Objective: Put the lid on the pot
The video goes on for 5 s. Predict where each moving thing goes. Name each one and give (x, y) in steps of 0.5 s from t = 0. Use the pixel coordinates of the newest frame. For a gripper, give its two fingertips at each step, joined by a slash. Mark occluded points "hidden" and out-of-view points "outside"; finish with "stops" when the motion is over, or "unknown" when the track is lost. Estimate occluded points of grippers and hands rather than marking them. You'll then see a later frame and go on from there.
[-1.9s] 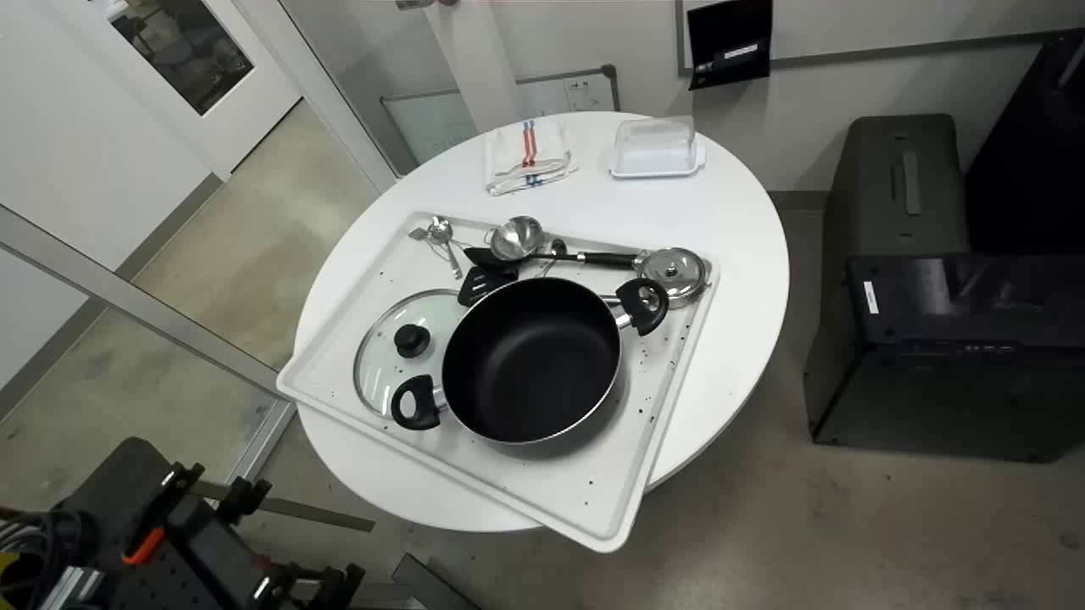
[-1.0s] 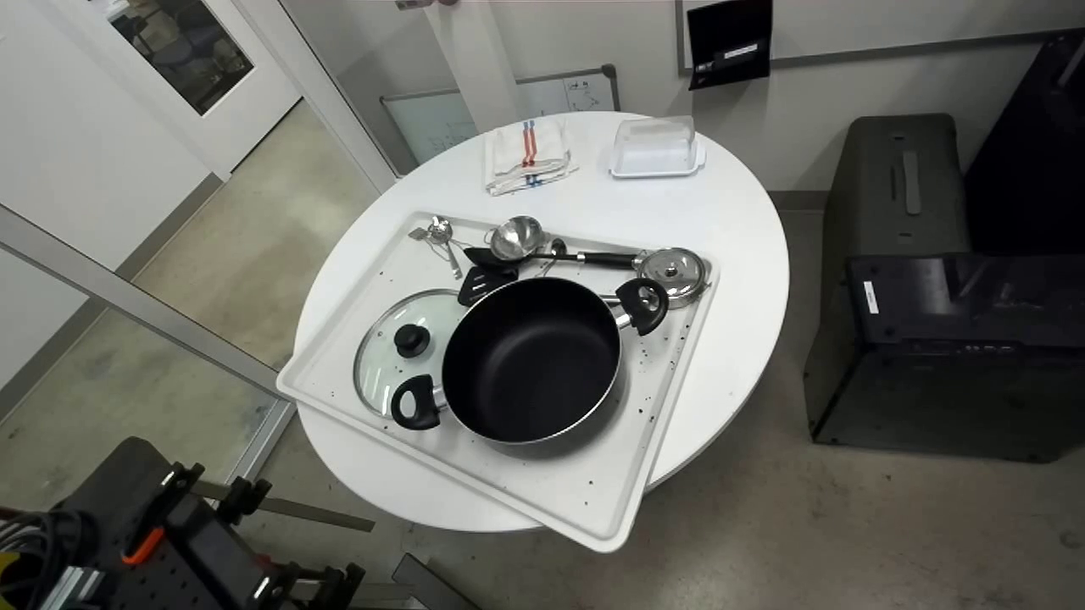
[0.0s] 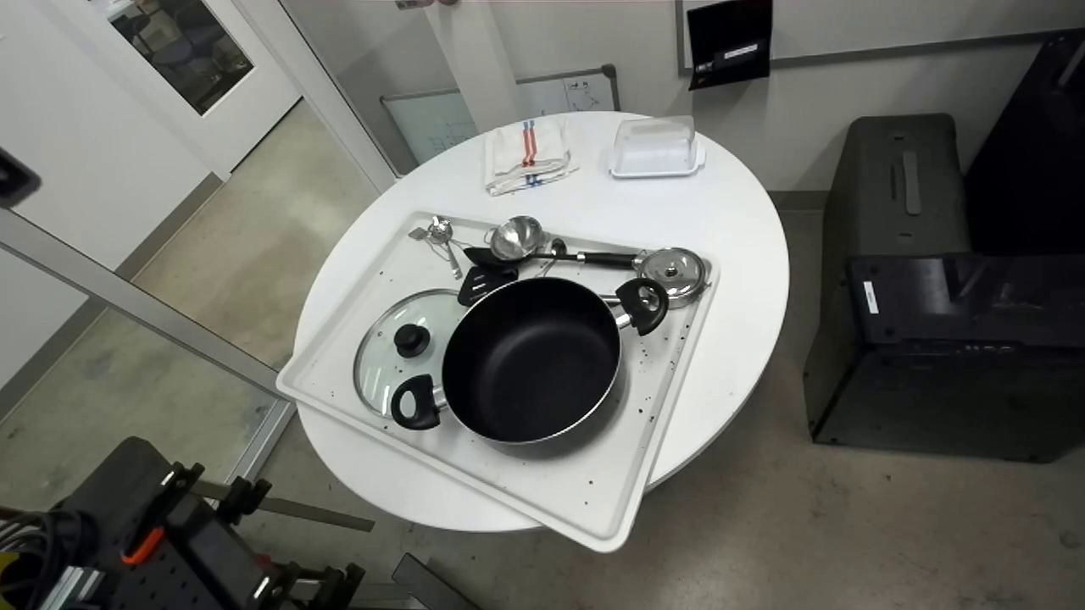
gripper: (18, 193)/outside (158, 250)/(86, 244) (251, 285)/(191, 286) (317, 314)/(265, 312) (359, 324)/(313, 321) (395, 332)/(352, 331) (422, 329)/(381, 330) (432, 323)/(393, 325) (432, 331)/(393, 331) (432, 342)/(396, 341) (426, 342)/(404, 342)

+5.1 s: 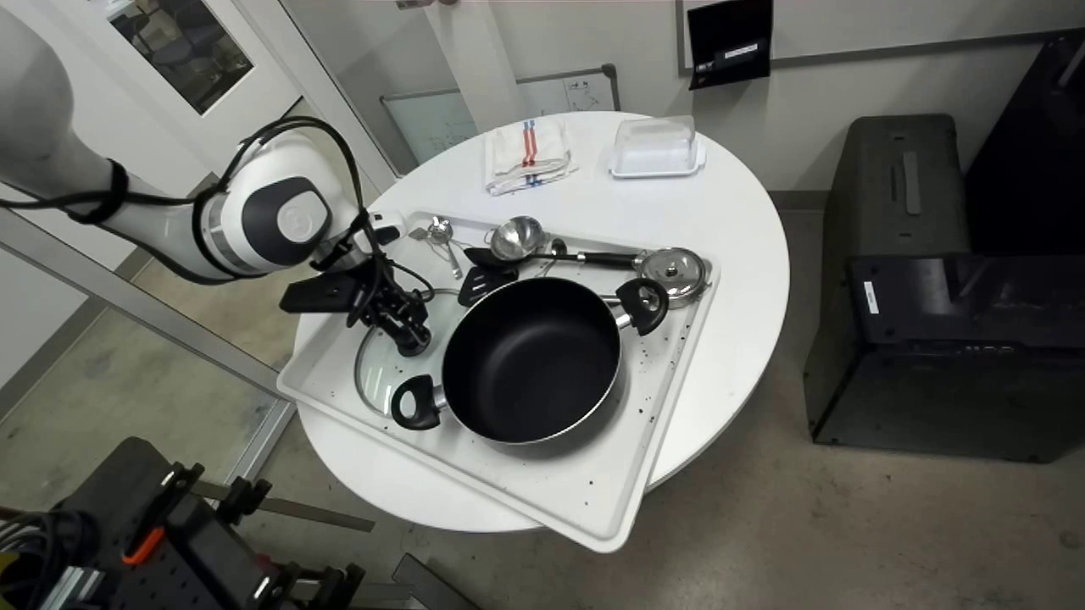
glass lid with black knob: (422, 354) (412, 354) (383, 345) (359, 321) (369, 293) (407, 294) (453, 307) (489, 321) (507, 332) (517, 342) (527, 352)
gripper: (426, 342)/(404, 342) (419, 343)/(397, 342) (386, 335)/(364, 334) (359, 308)/(335, 307) (366, 279)/(341, 274) (404, 281)/(380, 272) (452, 295)/(429, 282) (491, 308)/(470, 292) (508, 332)/(488, 315) (520, 339)/(501, 320) (527, 347)/(508, 327)

